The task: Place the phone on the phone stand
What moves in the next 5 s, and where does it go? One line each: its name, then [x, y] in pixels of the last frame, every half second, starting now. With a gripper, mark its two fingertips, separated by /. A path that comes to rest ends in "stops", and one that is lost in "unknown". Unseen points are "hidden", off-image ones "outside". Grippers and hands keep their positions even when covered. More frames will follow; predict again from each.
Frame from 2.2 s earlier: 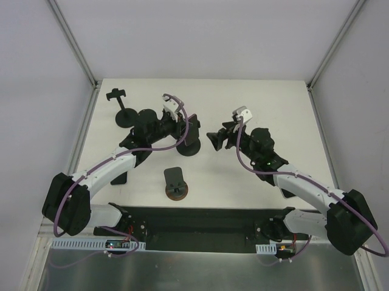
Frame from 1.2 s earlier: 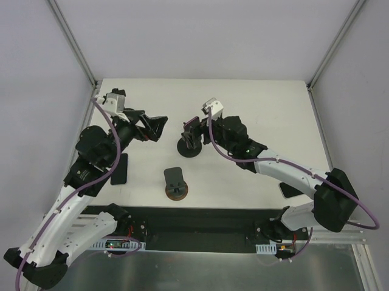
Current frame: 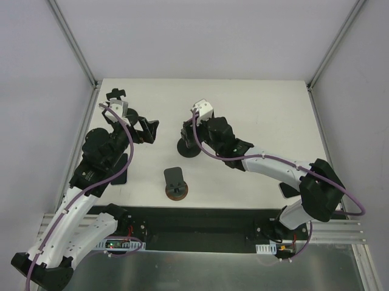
purple-edged phone: [192, 132] [196, 128] hidden hidden hidden [208, 73] stops
black clamp phone stand: [190, 141] [200, 129] [210, 104] [208, 89] [208, 86] stops
robot's left gripper: [134, 115]/[158, 120] [137, 116]/[160, 121] [137, 116]/[159, 122] [138, 116]/[160, 122] [137, 116]/[159, 120] [138, 115]/[159, 120] [137, 115]/[158, 119] [127, 115]/[150, 117] [124, 115]/[147, 116] stops
robot's right gripper: [183, 129]/[197, 120] [194, 116]/[211, 112] [201, 79]/[217, 79] [201, 67]/[216, 67] [203, 65]/[218, 65] [200, 67]/[219, 66] [218, 67]/[243, 66] [174, 187]/[195, 176] [163, 179]/[185, 171] [162, 180]/[182, 173] [165, 173]/[180, 168]

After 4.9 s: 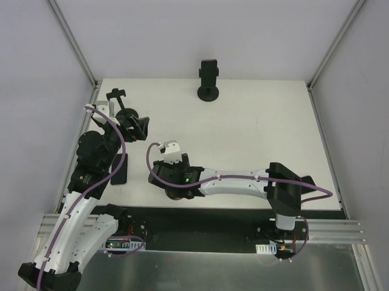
grey phone stand with wooden base: [176, 184] [184, 175] [229, 115] [232, 88] stops
robot's left gripper: [124, 115]/[147, 116] [125, 115]/[148, 117] [127, 116]/[150, 117] [132, 117]/[154, 119] [136, 118]/[157, 120] [136, 118]/[157, 119] [137, 118]/[157, 120] [133, 123]/[155, 122] [101, 153]/[121, 143] [109, 165]/[127, 155] [118, 163]/[137, 158]
robot's right gripper: [164, 174]/[181, 169] [174, 167]/[189, 163] [225, 104]/[239, 106] [229, 78]/[242, 80] [230, 76]/[243, 78] [229, 76]/[242, 77] [227, 76]/[243, 77] [231, 85]/[250, 86] [235, 81]/[255, 81] [228, 91]/[246, 85] [229, 88]/[247, 82]

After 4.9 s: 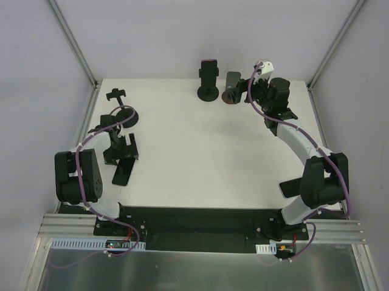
black phone: [123, 170] [125, 170] [143, 166] [157, 163] [165, 160] stops
robot's left gripper: [118, 163]/[137, 158] [120, 162]/[136, 159] [132, 160]/[146, 154] [154, 157]/[166, 149] [139, 133]/[156, 120] [100, 119]/[121, 107] [101, 121]/[122, 112] stops
robot's right gripper: [229, 89]/[247, 82] [229, 88]/[247, 81] [229, 90]/[247, 83] [228, 90]/[246, 84] [216, 82]/[234, 80] [165, 123]/[185, 122] [151, 143]/[170, 138] [157, 157]/[175, 150] [158, 160]/[176, 153] [155, 161]/[173, 154] [159, 161]/[173, 155]

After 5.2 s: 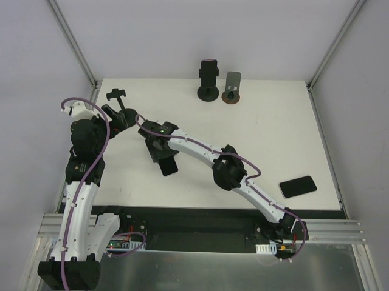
black phone: [166, 160] [176, 157] [186, 154] [187, 154] [189, 154] [197, 144] [213, 119] [228, 92] [234, 79] stops
robot's left gripper: [102, 123]/[122, 113] [102, 124]/[122, 114] [103, 124]/[122, 114] [103, 124]/[122, 113] [104, 124]/[123, 114] [104, 124]/[123, 114] [105, 124]/[123, 114] [111, 124]/[129, 115] stops
robot's right gripper: [161, 160]/[174, 155] [175, 158]/[187, 152] [181, 155]/[194, 149] [179, 156]/[194, 148] [180, 155]/[194, 148] [188, 151]/[201, 145] [215, 106]/[231, 106] [237, 65]/[252, 70] [228, 72]/[242, 73] stops

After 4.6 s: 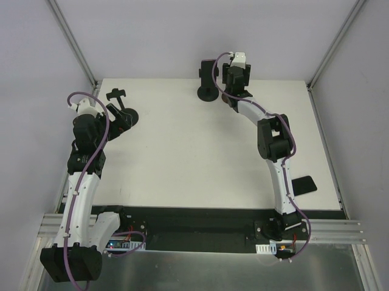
black clamp phone stand: [123, 110] [123, 110] [123, 110] [123, 110] [123, 110] [123, 110] [123, 110] [123, 110] [127, 111] [153, 122] [178, 132]
robot's left gripper: [113, 124]/[130, 115] [113, 124]/[130, 115] [112, 125]/[129, 115] [113, 125]/[130, 115] [114, 128]/[131, 118] [116, 129]/[134, 120] [111, 106]/[121, 91] [122, 100]/[120, 87] [120, 93]/[119, 87] [133, 99]/[132, 93] [188, 120]/[189, 117]
robot's right gripper: [230, 72]/[244, 73] [229, 73]/[242, 73] [226, 73]/[242, 73] [229, 73]/[248, 74] [228, 73]/[250, 77] [184, 131]/[203, 122] [202, 118]/[220, 113] [203, 117]/[221, 114] [203, 117]/[221, 114] [204, 119]/[222, 116] [220, 119]/[239, 119]

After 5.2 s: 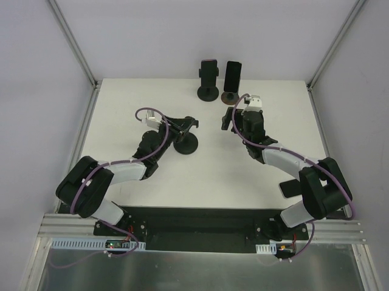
black phone: [298, 187] [298, 187] [298, 187] [298, 187] [298, 187] [298, 187] [298, 187] [297, 185] [269, 161] [242, 140] [230, 131]
robot's left gripper: [191, 121]/[193, 118] [186, 128]/[190, 116] [155, 133]/[170, 126] [156, 100]/[178, 102] [147, 110]/[169, 113] [149, 111]/[171, 114] [150, 112]/[171, 116] [150, 112]/[171, 116] [150, 112]/[171, 116] stops
robot's right gripper: [223, 118]/[242, 119] [223, 117]/[242, 119] [229, 119]/[248, 123] [258, 136]/[278, 145] [299, 162]/[312, 181] [300, 169]/[310, 189] [296, 174]/[305, 194] [291, 175]/[303, 192] [287, 176]/[294, 184] [273, 164]/[281, 169] [248, 118]/[261, 127]

